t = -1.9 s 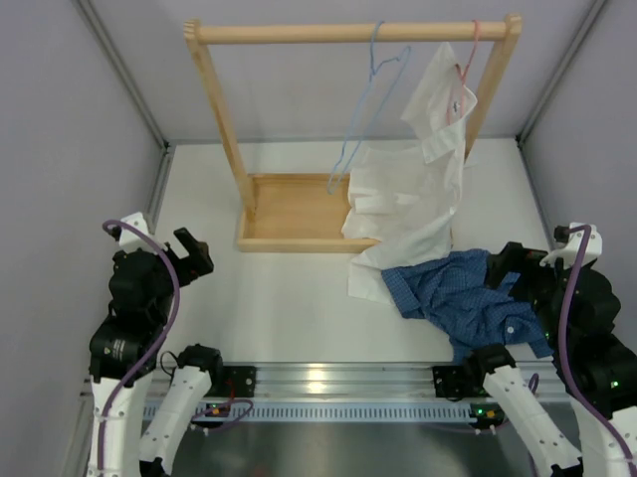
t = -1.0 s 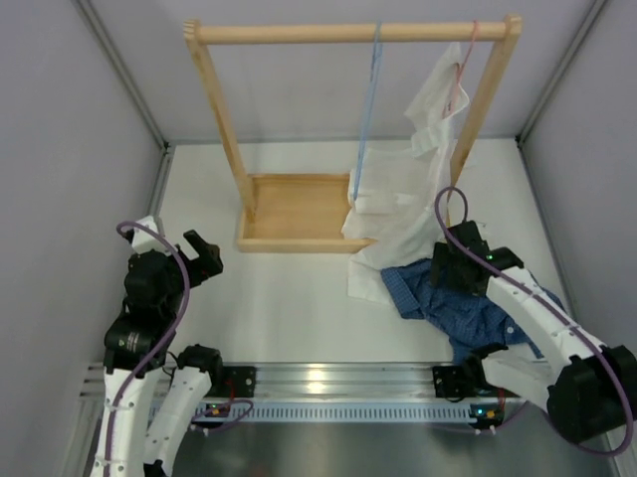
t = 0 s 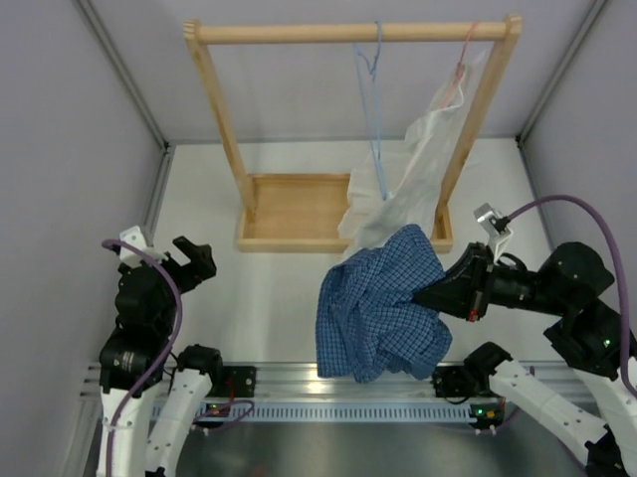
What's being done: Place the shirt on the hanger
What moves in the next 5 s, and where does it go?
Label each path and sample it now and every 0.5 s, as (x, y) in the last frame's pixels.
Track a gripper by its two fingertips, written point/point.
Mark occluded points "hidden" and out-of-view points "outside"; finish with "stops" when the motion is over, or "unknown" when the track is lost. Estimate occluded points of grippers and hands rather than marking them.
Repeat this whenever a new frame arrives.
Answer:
blue checked shirt: (381, 309) (348, 315) (325, 333) (324, 333) (327, 330) (340, 334) (347, 334) (347, 335) (346, 336) (340, 334) (328, 315)
light blue wire hanger: (372, 105) (380, 106) (386, 107) (372, 105) (377, 107) (374, 97) (374, 107) (366, 103) (376, 109) (371, 104) (368, 108)
robot's left gripper: (172, 262)/(207, 246) (165, 264)/(199, 248) (179, 260)/(213, 246) (264, 305)/(291, 293) (296, 294)/(296, 294) (367, 287)/(367, 287) (406, 344)/(426, 374) (366, 306)/(389, 322) (362, 303)/(362, 303) (344, 289)/(344, 289) (309, 267)/(309, 267)
robot's right gripper: (410, 294)/(410, 293) (352, 275)/(352, 275) (367, 304)/(381, 290) (352, 311)/(366, 289) (364, 313)/(378, 289) (387, 283)/(413, 269) (420, 289)/(450, 277) (412, 300)/(439, 286) (408, 310)/(422, 299) (387, 311)/(400, 303) (379, 290)/(380, 289)

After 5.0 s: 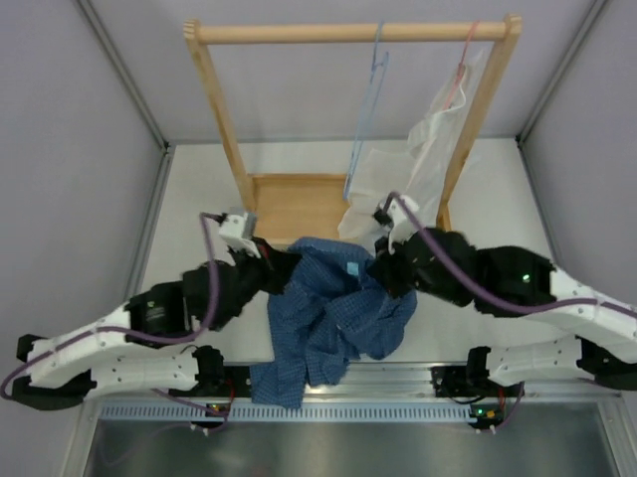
blue checked shirt: (327, 313) (290, 281) (307, 330) stops
light blue wire hanger: (367, 108) (380, 106) (366, 105) (377, 105) stops
robot's left gripper: (298, 252)/(298, 252) (271, 195)/(271, 195) (293, 286)/(293, 286) (302, 284)/(302, 284) (291, 283)/(316, 291) (305, 277)/(327, 286) (296, 275)/(312, 281) (303, 277)/(305, 278) (293, 270)/(293, 270) (293, 277)/(293, 277) (298, 284)/(298, 284)
robot's right gripper: (369, 269)/(370, 268) (345, 216)/(346, 215) (373, 291)/(375, 290) (343, 299)/(358, 281) (330, 285)/(330, 284) (328, 262)/(329, 261) (329, 266)/(330, 265) (326, 263)/(327, 263) (319, 270)/(346, 247) (344, 175)/(383, 165) (338, 133)/(367, 129)

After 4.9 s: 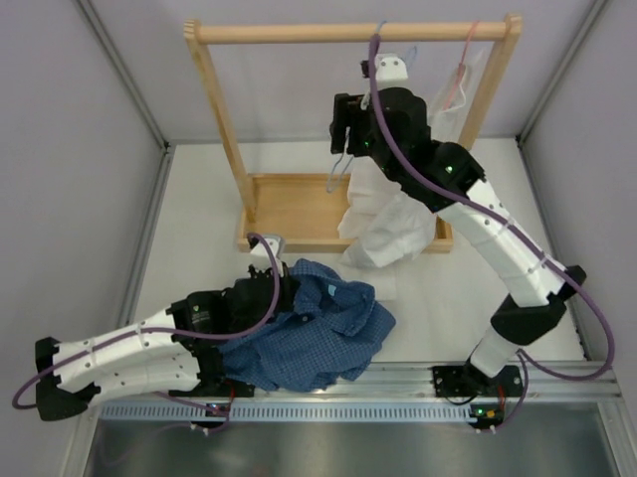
blue checked shirt: (307, 329) (307, 329) (307, 329) (307, 329) (307, 329) (307, 329) (307, 329) (300, 324) (300, 321) (298, 319) (293, 316)
light blue wire hanger: (372, 105) (375, 105) (371, 103) (375, 102) (380, 100) (372, 100) (364, 98) (381, 222) (378, 281) (366, 282) (350, 284)
robot's left gripper: (297, 282)/(297, 282) (301, 288)/(301, 288) (302, 289)/(302, 289) (301, 290)/(301, 290) (297, 288)/(297, 288) (297, 289)/(297, 289) (294, 285)/(294, 285) (277, 259)/(277, 259) (292, 249)/(292, 249) (307, 259)/(307, 259) (291, 248)/(291, 248)
robot's right gripper: (332, 127)/(364, 124) (373, 143)/(388, 141) (390, 143)/(396, 143) (389, 149)/(390, 148) (387, 141)/(389, 140) (387, 138)/(388, 138) (382, 136)/(383, 135) (408, 257)/(408, 256) (409, 311)/(409, 311) (397, 305)/(398, 304) (382, 309)/(382, 308)

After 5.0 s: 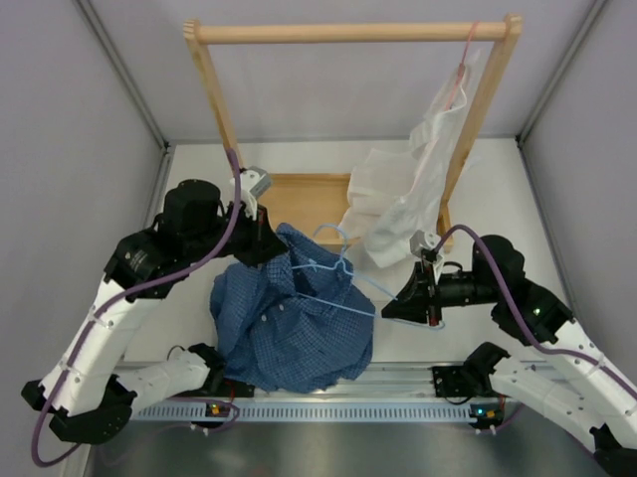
blue checked shirt: (293, 316) (290, 315) (288, 311) (288, 304) (288, 288) (290, 281) (290, 283) (286, 278) (282, 289) (282, 294) (284, 300)
light blue wire hanger: (348, 284) (332, 270) (321, 261) (320, 259) (331, 248) (337, 243) (338, 248) (348, 255) (343, 261) (339, 263) (337, 271)
robot's left gripper: (286, 247)/(286, 247) (290, 258)/(290, 258) (294, 255)/(294, 255) (267, 230)/(297, 254) (238, 249)/(271, 268) (217, 242)/(248, 252) (225, 233)/(225, 233) (190, 198)/(192, 198) (131, 174)/(186, 178) (229, 200)/(258, 242) (265, 211)/(278, 247)
robot's right gripper: (381, 313)/(381, 311) (363, 294)/(363, 293) (342, 294)/(342, 293) (343, 284)/(343, 283) (360, 274)/(360, 273) (365, 274)/(366, 273) (372, 283)/(372, 282) (379, 286)/(379, 285) (374, 293)/(374, 291) (373, 294)/(373, 293) (374, 303)/(374, 302)

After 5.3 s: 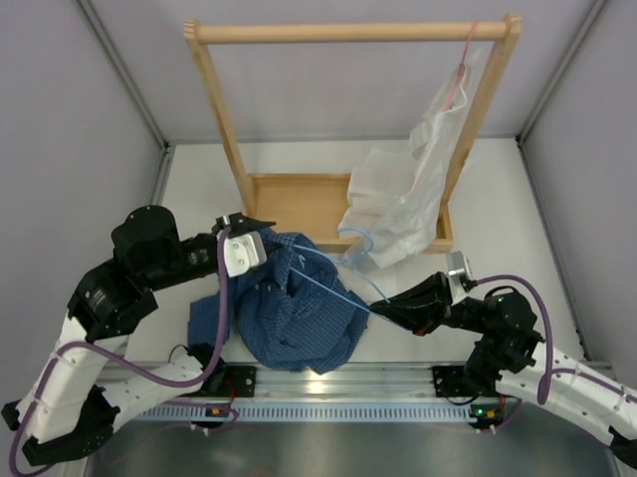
light blue wire hanger: (335, 275) (332, 273) (318, 270) (310, 274) (311, 285) (302, 266) (283, 220) (281, 215) (282, 216) (279, 222) (268, 240)
robot's left gripper: (277, 224)/(283, 244) (291, 239)/(292, 243) (303, 247)/(303, 253) (311, 252)/(312, 270) (315, 273)/(315, 275) (310, 264)/(310, 266) (270, 212)/(271, 213) (277, 214)/(278, 215) (278, 214)/(280, 215) (274, 215)/(276, 216) (249, 247)/(250, 249)
robot's right gripper: (370, 306)/(370, 305) (369, 307)/(369, 306) (353, 305)/(353, 304) (345, 303)/(345, 302) (350, 301)/(350, 300) (361, 306)/(370, 262) (350, 284)/(358, 278) (309, 292)/(316, 294) (301, 279)/(305, 282) (302, 271)/(302, 272) (327, 224)/(327, 224)

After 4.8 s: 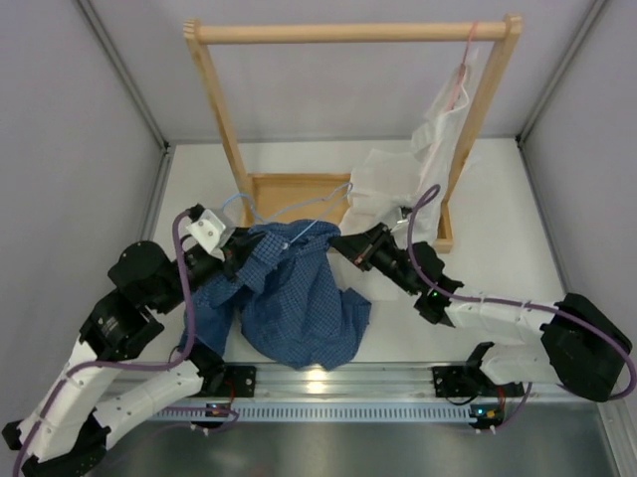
blue checked shirt: (282, 300) (281, 296) (279, 302) (279, 307) (286, 306) (299, 289) (299, 266) (306, 298) (320, 318) (323, 320) (329, 298)
light blue wire hanger: (275, 231) (258, 254) (261, 260) (266, 269) (276, 273) (289, 248) (307, 218) (336, 266) (354, 307) (364, 310) (383, 289)
robot's left gripper: (262, 229)/(263, 230) (242, 260)/(243, 261) (242, 265)/(244, 266) (250, 277)/(251, 278) (256, 285)/(256, 286) (265, 254)/(266, 256) (287, 212)/(288, 213) (324, 270)/(324, 272) (350, 305)/(350, 306) (354, 291)/(348, 317) (230, 219)/(266, 227)
robot's right gripper: (330, 238)/(330, 238) (325, 216)/(326, 216) (332, 238)/(332, 238) (339, 254)/(339, 254) (354, 243)/(355, 243) (342, 222)/(343, 221) (327, 270)/(332, 265) (419, 297)/(426, 267) (344, 299)/(348, 274) (345, 282)/(345, 281) (392, 239)/(393, 238)

